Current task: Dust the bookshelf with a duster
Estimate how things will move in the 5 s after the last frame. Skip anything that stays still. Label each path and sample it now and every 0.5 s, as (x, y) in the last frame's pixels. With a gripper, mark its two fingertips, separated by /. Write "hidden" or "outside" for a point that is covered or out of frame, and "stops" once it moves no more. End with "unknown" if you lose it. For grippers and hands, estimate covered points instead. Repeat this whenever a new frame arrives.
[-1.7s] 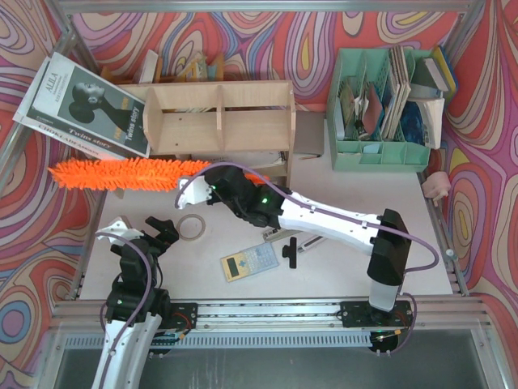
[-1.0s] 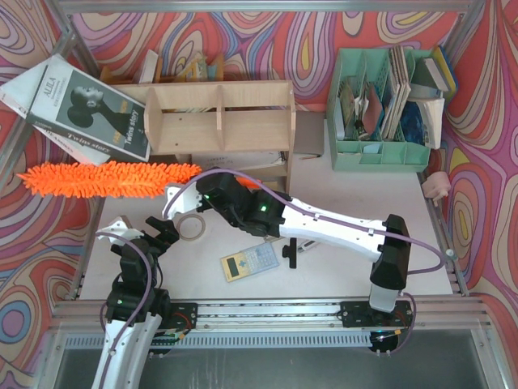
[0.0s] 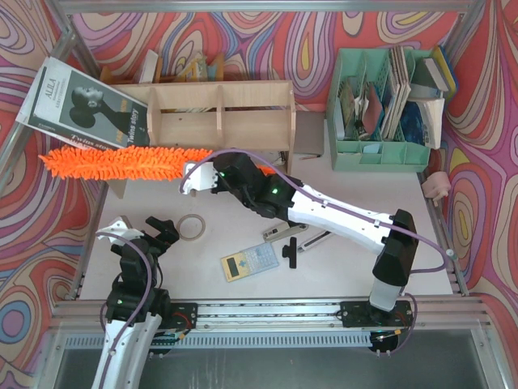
orange duster: (148, 164) (149, 170) (148, 176) (141, 177) (149, 174) (156, 175) (147, 168) (139, 162) (130, 158) (122, 156) (114, 155)
robot's right gripper: (229, 163)/(230, 155) (212, 151)/(214, 143) (228, 177)/(229, 169) (217, 176)/(218, 168) (232, 173)/(234, 165) (232, 186)/(232, 178) (219, 181)/(220, 172) (216, 161)/(217, 153) (238, 175)/(239, 167) (227, 181)/(227, 173) (208, 162)/(209, 153)

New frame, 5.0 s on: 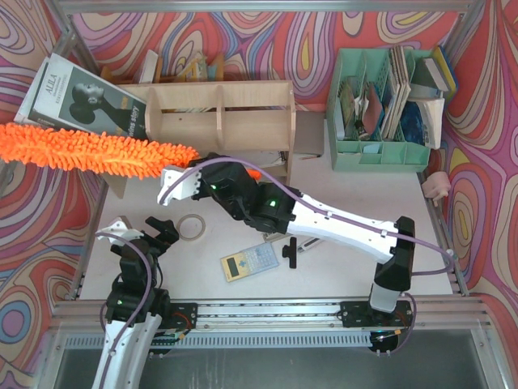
orange duster: (113, 155) (132, 169) (152, 183) (142, 198) (122, 179) (110, 135) (126, 149) (136, 163) (108, 164) (142, 161) (145, 160)
robot's right gripper: (208, 162)/(209, 153) (224, 165)/(225, 157) (237, 183)/(238, 175) (228, 207)/(229, 199) (204, 223)/(208, 214) (178, 217)/(185, 210) (173, 236)/(180, 230) (184, 237)/(191, 232) (165, 241)/(172, 235) (181, 234)/(189, 230) (168, 242)/(175, 236)

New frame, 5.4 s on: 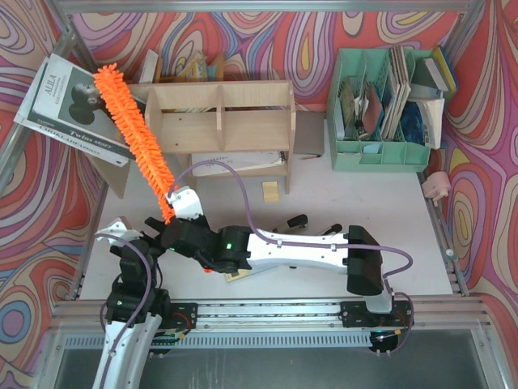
orange duster: (147, 159) (110, 168) (151, 161) (125, 166) (122, 165) (134, 164) (145, 164) (127, 168) (141, 165) (127, 168) (140, 149)
robot's right gripper: (183, 232)/(191, 228) (161, 245)/(169, 240) (180, 235)/(188, 231) (161, 250)/(169, 244) (172, 239)/(180, 235) (167, 245)/(174, 240) (181, 237)/(189, 233) (167, 249)/(174, 243) (181, 237)/(189, 233) (168, 250)/(176, 244) (183, 234)/(191, 230)

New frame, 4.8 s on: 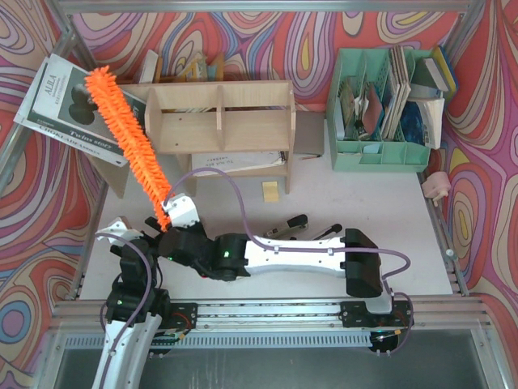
orange duster: (144, 163) (132, 124) (124, 127) (146, 119) (166, 121) (179, 126) (188, 131) (204, 132) (185, 132) (209, 131) (240, 126)
robot's right gripper: (178, 238)/(186, 233) (167, 213)/(176, 208) (195, 194)/(202, 187) (214, 178)/(220, 172) (230, 177)/(236, 170) (241, 178)/(247, 171) (245, 184)/(250, 178) (261, 185)/(267, 180) (237, 189)/(243, 183) (260, 187)/(265, 181) (287, 183)/(295, 178)

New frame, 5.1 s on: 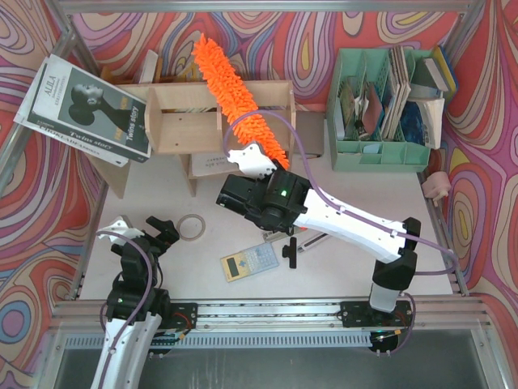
orange duster: (247, 124) (235, 124) (265, 112) (256, 115) (256, 121) (259, 122) (248, 123) (260, 124) (246, 123) (265, 120) (254, 119)
robot's left gripper: (148, 237)/(170, 221) (148, 237)/(170, 221) (149, 235)/(171, 220) (150, 236)/(172, 220) (153, 230)/(176, 216) (156, 225)/(178, 211) stops
robot's right gripper: (288, 185)/(295, 180) (274, 188)/(282, 184) (302, 187)/(311, 185) (272, 185)/(281, 182) (279, 190)/(288, 187) (285, 187)/(294, 184) (273, 191)/(282, 188) (282, 192)/(291, 189) (272, 194)/(280, 190) (284, 191)/(293, 188) (268, 189)/(277, 186)

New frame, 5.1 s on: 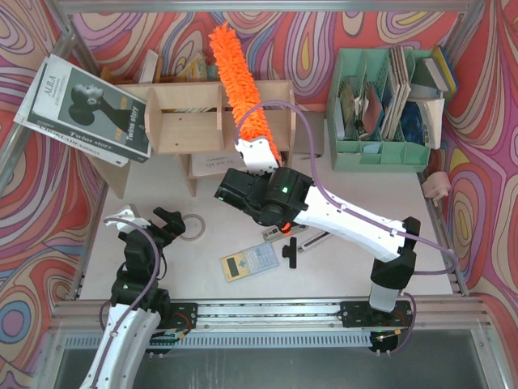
orange duster: (252, 119) (283, 107) (269, 116) (239, 144) (209, 175) (202, 184) (202, 187) (202, 190) (198, 192) (207, 191) (185, 194)
robot's right gripper: (275, 190)/(283, 187) (300, 182)/(309, 180) (295, 187)/(304, 184) (249, 211)/(258, 206) (234, 246)/(243, 242) (228, 255)/(236, 251) (238, 247)/(247, 244) (222, 254)/(231, 251) (216, 257)/(224, 254) (216, 257)/(225, 255) (209, 260)/(218, 258)

